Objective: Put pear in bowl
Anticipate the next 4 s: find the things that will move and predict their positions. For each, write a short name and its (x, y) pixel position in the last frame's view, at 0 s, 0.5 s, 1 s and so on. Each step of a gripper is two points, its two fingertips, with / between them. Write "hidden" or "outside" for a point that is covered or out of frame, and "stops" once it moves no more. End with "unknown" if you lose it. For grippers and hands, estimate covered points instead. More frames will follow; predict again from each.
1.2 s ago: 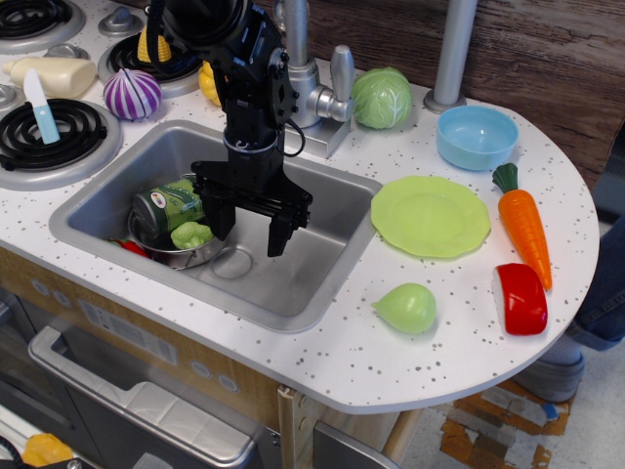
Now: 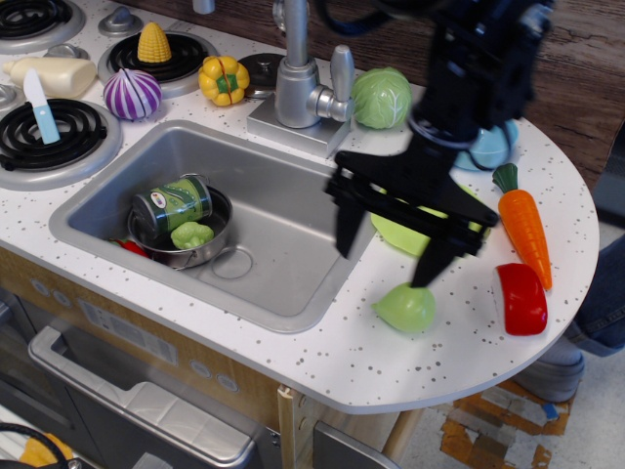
light green toy pear: (406, 308) (405, 307) (398, 305) (394, 292) (418, 230) (443, 168) (468, 107) (473, 125) (477, 137)
light blue bowl: (477, 138) (477, 138) hidden (477, 138) (477, 138) (477, 138) (477, 138) (468, 138) (463, 138)
black robot gripper: (344, 255)/(417, 285) (374, 289)/(446, 319) (358, 307)/(427, 333) (355, 305)/(417, 327) (381, 244)/(439, 264) (408, 182)/(461, 201) (435, 120)/(483, 139) (427, 113)/(478, 134) (423, 108)/(475, 131)

